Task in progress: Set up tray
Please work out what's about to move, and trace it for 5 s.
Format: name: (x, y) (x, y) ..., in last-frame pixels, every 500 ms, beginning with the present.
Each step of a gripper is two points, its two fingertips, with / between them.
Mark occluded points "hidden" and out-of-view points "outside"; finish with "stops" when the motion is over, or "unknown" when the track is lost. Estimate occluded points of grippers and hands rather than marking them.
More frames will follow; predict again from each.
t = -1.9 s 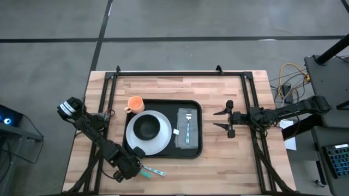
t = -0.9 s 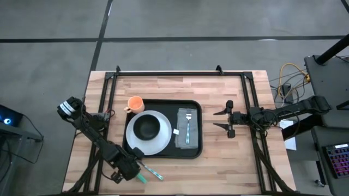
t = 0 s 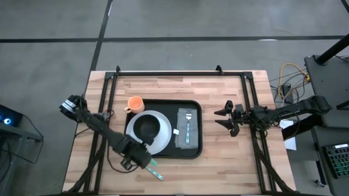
green-handled spoon: (145, 155) (149, 139) (154, 123) (159, 114) (162, 112) (165, 113) (165, 113) (165, 113) (167, 112) (170, 109) (175, 108)
robot's left gripper: (144, 153)/(143, 154) (148, 138)/(148, 139) (154, 119)/(154, 119) (157, 111)/(157, 111) (160, 109)/(160, 110) (165, 110)/(165, 111) (166, 111)/(165, 111) (166, 110)/(165, 112) (165, 110)/(164, 114) (157, 107)/(157, 113) (150, 120)/(150, 126)
robot's right gripper: (215, 120)/(213, 113) (216, 117)/(215, 110) (198, 116)/(200, 108) (184, 116)/(187, 109) (177, 119)/(179, 113) (176, 117)/(179, 111) (176, 115)/(177, 112) (176, 116)/(176, 114) (175, 116)/(176, 114) (178, 115)/(179, 113) (184, 115)/(185, 114)

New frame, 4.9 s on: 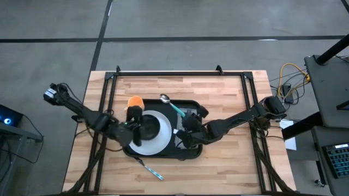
green-handled spoon: (173, 106) (180, 113) (186, 119) (184, 123) (183, 127) stops
robot's left gripper: (152, 117)/(152, 123) (145, 126)/(144, 132) (134, 141)/(133, 147) (130, 142)/(128, 148) (129, 144)/(128, 149) (129, 144)/(128, 149) (129, 144)/(128, 149) (129, 144)/(128, 149) (128, 141)/(126, 147) (124, 140)/(121, 146) (126, 151)/(123, 157)
robot's right gripper: (182, 115)/(184, 113) (186, 122)/(188, 121) (187, 129)/(189, 128) (184, 133)/(186, 133) (183, 135)/(185, 135) (183, 137)/(186, 137) (182, 133)/(185, 133) (181, 133)/(185, 133) (174, 129)/(178, 128) (168, 130)/(172, 127) (172, 120)/(176, 117)

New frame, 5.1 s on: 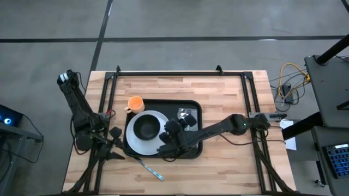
knife with blue patterned handle: (148, 168) (148, 168) (148, 168) (148, 168) (148, 168) (148, 168) (148, 168) (148, 168) (148, 168) (146, 170) (141, 174)
robot's left gripper: (127, 152)/(124, 158) (126, 145)/(124, 152) (126, 135)/(124, 142) (128, 148)/(124, 153) (118, 160)/(113, 164) stops
robot's right gripper: (173, 119)/(176, 116) (161, 144)/(163, 141) (163, 151)/(165, 147) (167, 153)/(169, 149) (162, 165)/(164, 162) (158, 170)/(160, 166) (150, 180)/(153, 175) (149, 182)/(152, 173) (158, 181)/(160, 173) (163, 176)/(163, 174) (160, 180)/(160, 179)

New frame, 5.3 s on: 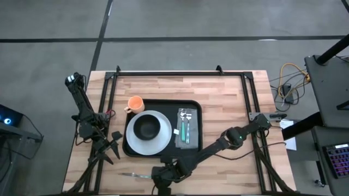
knife with blue patterned handle: (139, 176) (152, 162) (165, 149) (177, 137) (186, 132) (192, 130) (196, 125) (200, 119) (195, 124) (193, 126) (194, 126)
robot's right gripper: (158, 179)/(158, 178) (165, 170)/(166, 169) (180, 159)/(181, 159) (187, 153)/(188, 153) (192, 151)/(193, 151) (193, 144)/(194, 144) (194, 141)/(195, 141) (200, 133)/(201, 133) (194, 138)/(194, 138) (193, 140)/(194, 140) (191, 140)/(195, 140)

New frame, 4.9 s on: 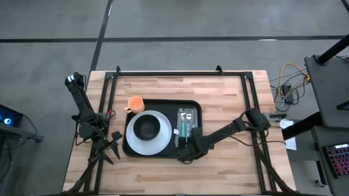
robot's right gripper: (192, 140)/(195, 140) (190, 141)/(194, 141) (187, 139)/(190, 138) (175, 135)/(178, 133) (167, 138)/(168, 135) (179, 137)/(179, 134) (196, 128)/(195, 126) (214, 121)/(213, 118) (228, 118)/(228, 115) (229, 117)/(229, 114) (226, 119)/(225, 117)

